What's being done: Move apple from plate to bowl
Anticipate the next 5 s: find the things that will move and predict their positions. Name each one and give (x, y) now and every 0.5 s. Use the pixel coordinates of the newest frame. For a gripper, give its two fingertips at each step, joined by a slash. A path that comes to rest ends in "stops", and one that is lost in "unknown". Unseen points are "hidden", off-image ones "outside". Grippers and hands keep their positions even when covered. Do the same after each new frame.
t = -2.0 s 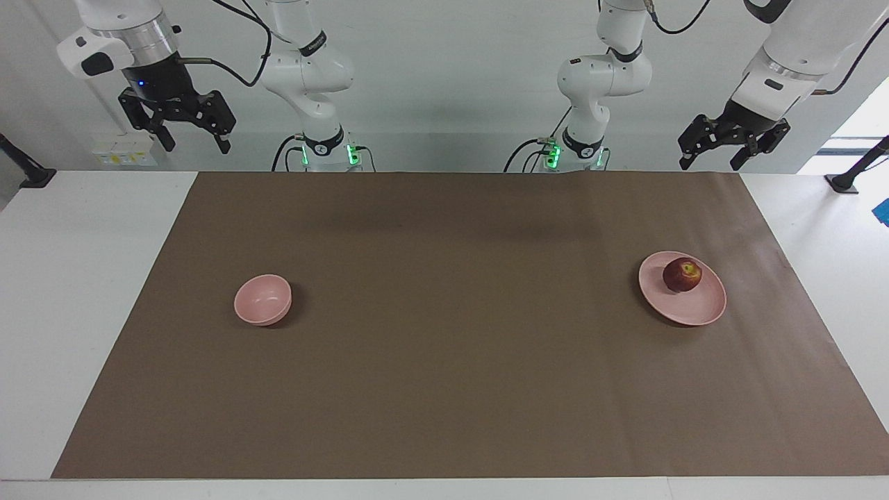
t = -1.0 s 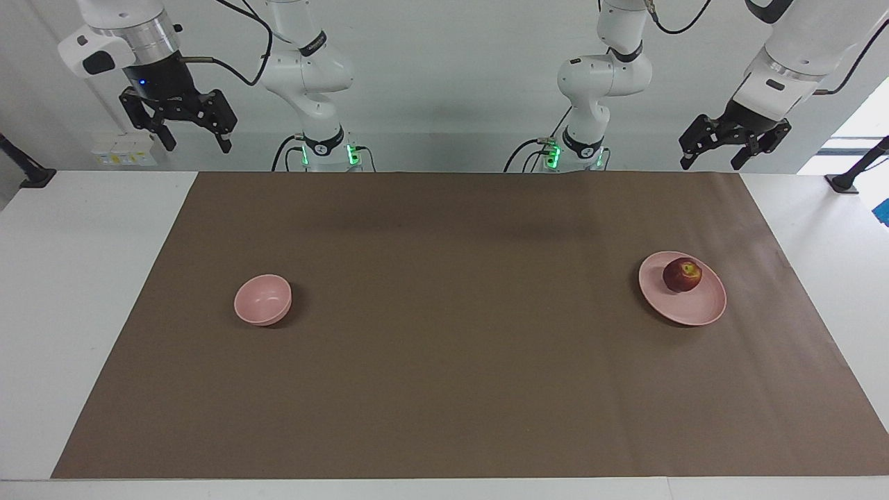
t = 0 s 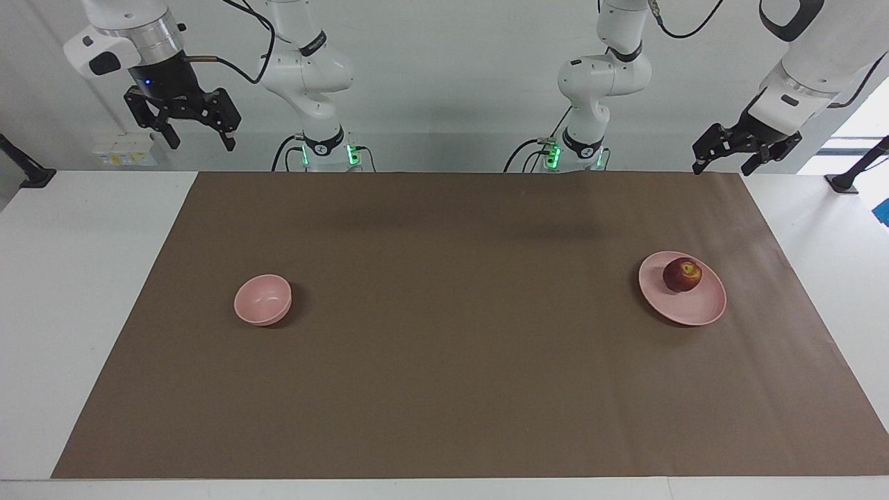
red apple: (682, 275) (682, 275) (682, 275) (682, 275) (682, 275) (685, 275) (685, 275) (692, 274) (697, 269) (690, 265) (658, 258)
robot's left gripper: (698, 170)/(744, 171) (711, 190)/(755, 193) (702, 210)/(745, 214) (689, 237)/(729, 241) (673, 267)/(710, 270) (667, 277)/(704, 280) (668, 280)/(704, 283) (670, 279)/(701, 282) (686, 272)/(717, 274) (673, 271)/(701, 271) (658, 268)/(683, 264)
robot's right gripper: (178, 145)/(230, 147) (177, 143)/(228, 146) (178, 143)/(230, 145) (178, 145)/(229, 148) (178, 144)/(229, 147) (179, 145)/(230, 147) (180, 145)/(231, 147) (182, 142)/(232, 145) (195, 150)/(241, 145) (217, 177)/(253, 156) (269, 206)/(300, 177)

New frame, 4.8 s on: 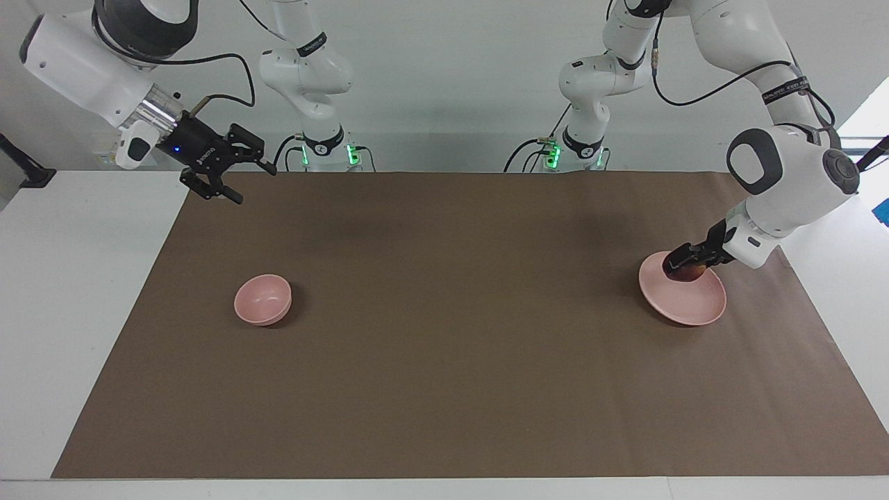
red apple: (683, 265) (625, 249) (565, 231) (501, 206) (439, 187) (421, 178) (401, 168) (383, 160) (374, 161) stops
robot's left gripper: (669, 272)/(696, 270) (630, 258)/(652, 252) (557, 245)/(574, 231) (493, 220)/(507, 202) (432, 202)/(444, 183) (417, 195)/(423, 171) (386, 179)/(395, 159) (376, 174)/(384, 153) (370, 171)/(377, 151) stops
robot's right gripper: (244, 199)/(275, 173) (298, 214)/(323, 185) (319, 216)/(338, 187) (349, 207)/(366, 178) (364, 191)/(379, 165) (373, 185)/(387, 161) (379, 179)/(389, 156) (379, 179)/(389, 156) (379, 173)/(390, 148) stops

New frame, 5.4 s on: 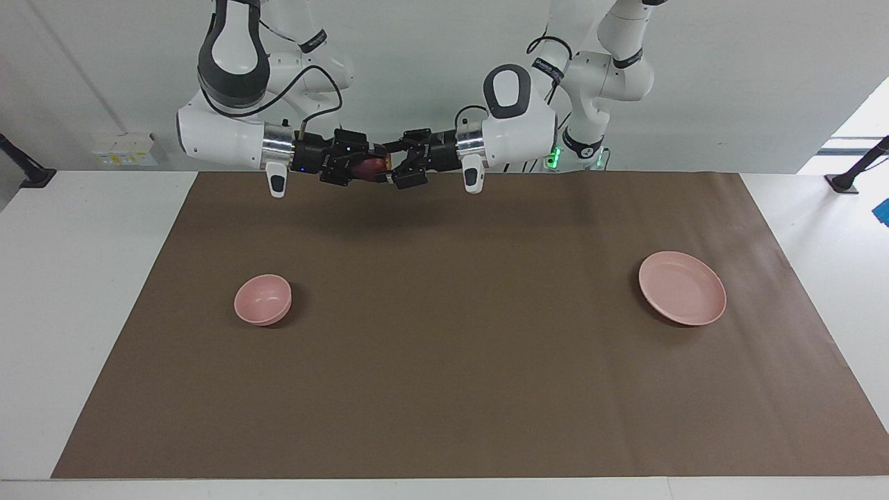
red apple: (368, 165) (330, 190) (289, 226) (266, 266) (260, 288) (260, 297) stops
robot's left gripper: (376, 176)/(383, 149) (425, 202)/(436, 178) (467, 224)/(486, 205) (512, 235)/(537, 221) (578, 235)/(608, 228) (649, 233)/(691, 236) (690, 200)/(742, 205) (697, 186)/(748, 191) (697, 185)/(748, 191) (691, 176)/(740, 182) (689, 168)/(739, 173)
robot's right gripper: (372, 176)/(384, 156) (328, 199)/(347, 182) (274, 238)/(305, 223) (245, 277)/(283, 263) (237, 299)/(273, 283) (240, 307)/(275, 291) stops

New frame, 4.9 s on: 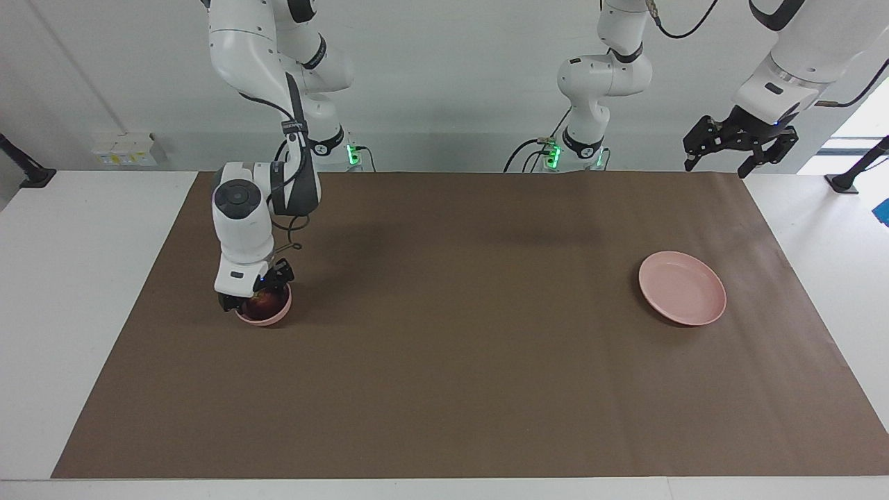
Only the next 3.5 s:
robot's right gripper: (240, 310)/(277, 292) (237, 300)/(280, 289) (230, 250)/(277, 249) (199, 178)/(251, 179) (187, 147)/(239, 148) stops

